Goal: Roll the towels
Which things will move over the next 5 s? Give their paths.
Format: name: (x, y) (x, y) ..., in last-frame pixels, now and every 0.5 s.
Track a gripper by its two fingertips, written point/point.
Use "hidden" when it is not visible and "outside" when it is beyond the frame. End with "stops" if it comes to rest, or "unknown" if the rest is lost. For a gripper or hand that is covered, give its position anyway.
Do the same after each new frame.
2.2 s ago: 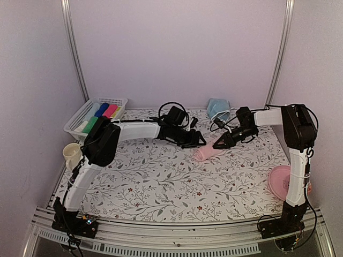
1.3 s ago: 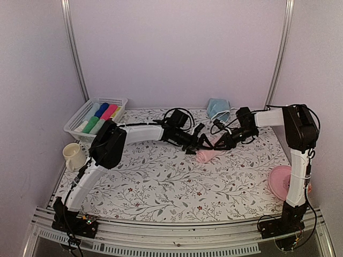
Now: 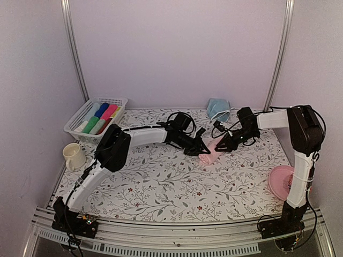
pink rolled towel: (212, 151) (192, 144) (173, 136) (145, 122) (114, 109) (101, 119) stops
robot's left gripper: (207, 157)/(208, 156) (205, 155)/(206, 155) (183, 149)/(184, 149) (140, 122)/(141, 122) (102, 107)/(104, 106) (97, 122)/(98, 122) (98, 125)/(99, 124) (97, 127)/(100, 126) (91, 126)/(98, 123) (90, 123)/(97, 119) (91, 109)/(99, 106)
robot's right gripper: (216, 150)/(217, 147) (220, 146)/(223, 141) (230, 134)/(234, 129) (230, 135)/(234, 130) stops

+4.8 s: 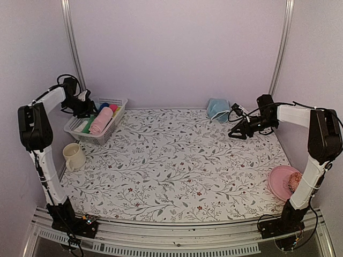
pink rolled towel: (101, 120) (101, 120) (101, 121) (100, 122) (98, 122) (98, 123) (99, 123) (102, 125) (104, 127) (106, 128) (107, 128)
white plastic basket: (96, 121) (96, 121) (96, 121) (96, 121) (96, 121) (97, 121) (97, 121) (99, 123) (101, 124) stops
robot's left gripper: (91, 116)/(99, 113) (103, 104)/(108, 102) (104, 113)/(109, 112) (100, 117)/(108, 116) (97, 118)/(106, 118) (99, 120)/(103, 121) (101, 121)/(104, 122) (105, 123)/(108, 124) (108, 124)/(111, 125) (110, 125)/(113, 126) (111, 125)/(115, 126)

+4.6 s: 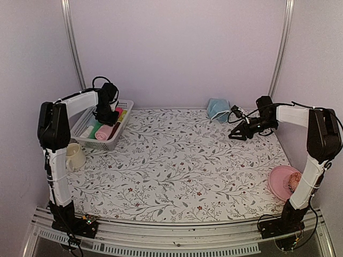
pink rolled towel: (107, 128) (108, 128) (109, 128) (109, 127) (109, 127) (109, 127) (108, 127) (106, 127) (96, 125) stops
white plastic basket: (103, 125) (103, 125) (103, 125) (103, 125) (103, 125) (103, 125) (102, 125) (100, 125) (93, 123) stops
robot's left gripper: (110, 125)/(113, 126) (111, 125)/(119, 126) (110, 122)/(121, 123) (113, 112)/(116, 112) (110, 118)/(117, 118) (116, 113)/(135, 115) (135, 125)/(152, 127) (129, 125)/(146, 126) (119, 121)/(136, 121) (128, 117)/(145, 118) (128, 108)/(147, 110)
robot's right gripper: (229, 137)/(232, 133) (229, 137)/(232, 133) (229, 137)/(232, 134) (229, 138)/(231, 135) (229, 138)/(231, 135) (231, 130)/(240, 123) (229, 106)/(242, 101) (228, 107)/(241, 103) (225, 112)/(238, 108) (225, 115)/(238, 111) (225, 113)/(233, 109)

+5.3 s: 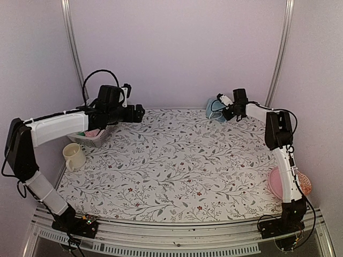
blue polka-dot towel: (217, 109) (207, 111) (193, 133) (184, 153) (183, 159) (185, 161) (185, 161) (183, 160) (179, 160) stops
robot's left gripper: (126, 111)/(144, 112) (132, 108)/(151, 109) (145, 103)/(164, 109) (154, 126)/(172, 134) (161, 133)/(177, 143) (186, 148)/(203, 158) (185, 159)/(194, 165) (182, 160)/(182, 160) (182, 148)/(182, 148) (184, 134)/(185, 135) (186, 133)/(187, 134)
robot's right gripper: (223, 113)/(223, 112) (217, 96)/(218, 96) (199, 115)/(199, 114) (192, 158)/(191, 156) (203, 170)/(201, 161) (216, 146)/(218, 134) (220, 140)/(223, 129) (217, 143)/(219, 131) (207, 157)/(207, 141) (192, 158)/(194, 135) (183, 148)/(193, 128)

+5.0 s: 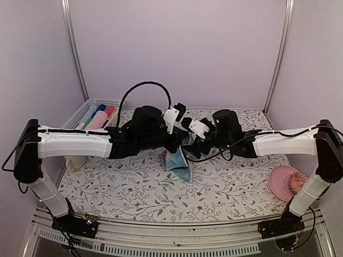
blue polka-dot towel: (177, 158) (184, 161) (184, 161) (183, 160) (183, 160) (183, 160) (195, 154) (204, 155) stops
robot's left gripper: (186, 134)/(187, 134) (180, 131)/(180, 132) (176, 128)/(176, 128) (173, 130)/(173, 130) (170, 128)/(170, 128) (170, 130)/(170, 130) (183, 120)/(195, 127) (202, 155)/(209, 173) (200, 180)/(202, 192) (199, 184)/(200, 189) (196, 183)/(196, 183)
robot's right gripper: (183, 147)/(193, 127) (188, 142)/(199, 126) (191, 141)/(198, 129) (194, 138)/(199, 128) (196, 139)/(198, 135) (196, 141)/(196, 140) (232, 113)/(232, 113) (241, 121)/(241, 121) (240, 121)/(241, 121) stops

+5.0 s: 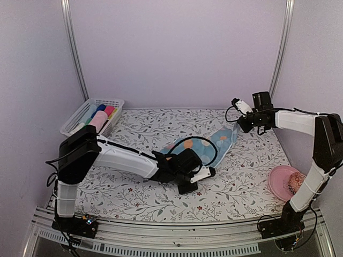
blue polka-dot towel: (203, 153) (203, 147) (192, 148) (186, 136) (184, 148) (184, 136) (184, 139) (184, 141) (184, 144) stops
robot's left gripper: (195, 183)/(195, 183) (185, 155)/(185, 155) (158, 125)/(158, 125) (124, 112)/(124, 112) (131, 124)/(131, 124) (142, 120)/(142, 120) (140, 120)/(140, 120) (137, 127)/(137, 127) (135, 132)/(135, 132) (135, 138)/(135, 138) (135, 143)/(135, 143)
robot's right gripper: (238, 122)/(239, 121) (237, 115)/(237, 114) (245, 110)/(246, 109) (253, 116)/(253, 115) (239, 125)/(239, 124) (229, 120)/(229, 120) (231, 122)/(231, 121) (234, 129)/(234, 128) (235, 139)/(236, 139) (235, 144)/(235, 143) (235, 150)/(235, 150)

